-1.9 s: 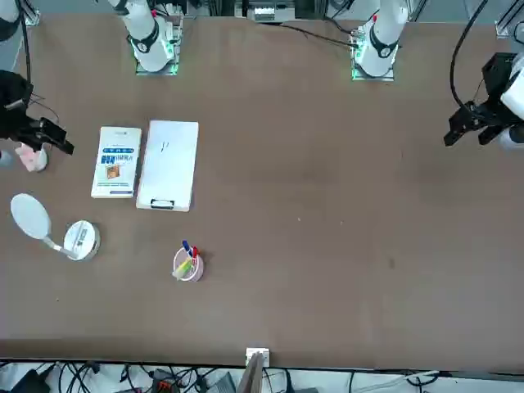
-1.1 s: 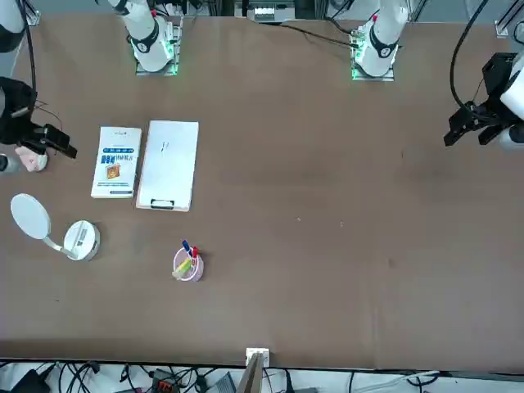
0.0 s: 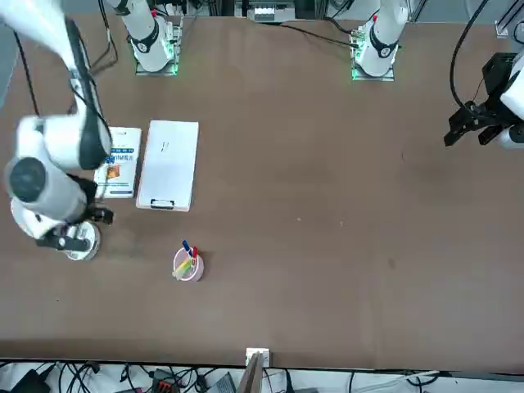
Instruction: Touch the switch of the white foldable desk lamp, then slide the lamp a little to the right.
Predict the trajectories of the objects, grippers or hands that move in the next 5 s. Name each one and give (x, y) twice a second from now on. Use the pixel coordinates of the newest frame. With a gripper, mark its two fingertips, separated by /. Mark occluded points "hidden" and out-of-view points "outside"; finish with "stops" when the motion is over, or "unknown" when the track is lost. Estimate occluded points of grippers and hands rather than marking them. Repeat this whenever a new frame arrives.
left gripper: (111, 221)/(84, 220) (122, 228)/(94, 229) (123, 230)/(95, 231) (121, 232)/(93, 234) (116, 234)/(91, 235) (112, 234)/(91, 235) (109, 235)/(92, 236) (105, 236)/(92, 236) (101, 236)/(92, 236) stops

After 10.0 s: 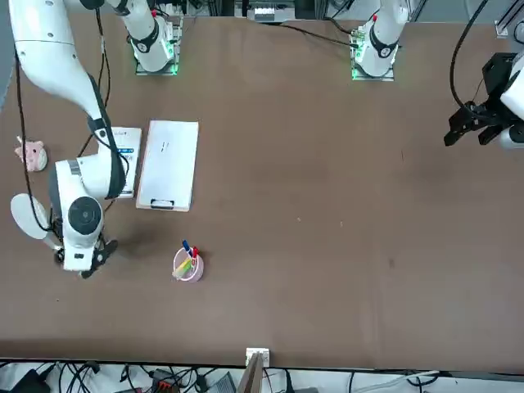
white foldable desk lamp: (56, 228) (56, 228) (56, 228) (56, 228) (56, 228) (53, 225) (52, 220) (48, 207) (43, 194) (47, 190) (49, 186)
left gripper: (88, 236)/(83, 241) (86, 231)/(78, 242) (82, 229)/(72, 247) (81, 228)/(70, 250) (79, 232)/(71, 247) (74, 233)/(69, 243) (71, 229)/(66, 239) (65, 220)/(60, 229) (60, 212)/(54, 220) stops

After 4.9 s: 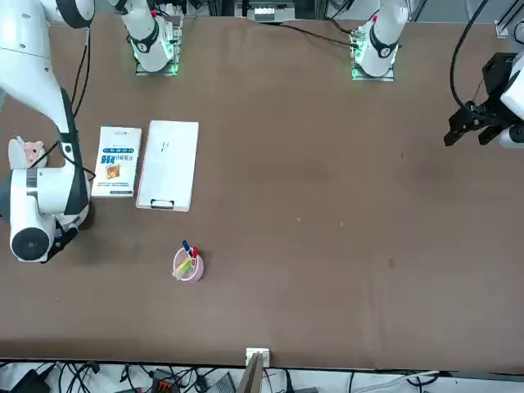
left gripper: (60, 209)/(52, 216) (61, 209)/(54, 216) (63, 208)/(53, 217) (67, 208)/(47, 222) (73, 213)/(48, 230) (74, 195)/(46, 214) (76, 148)/(44, 160) (79, 115)/(45, 122) (81, 87)/(44, 92) (77, 110)/(42, 113) (72, 133)/(39, 132)

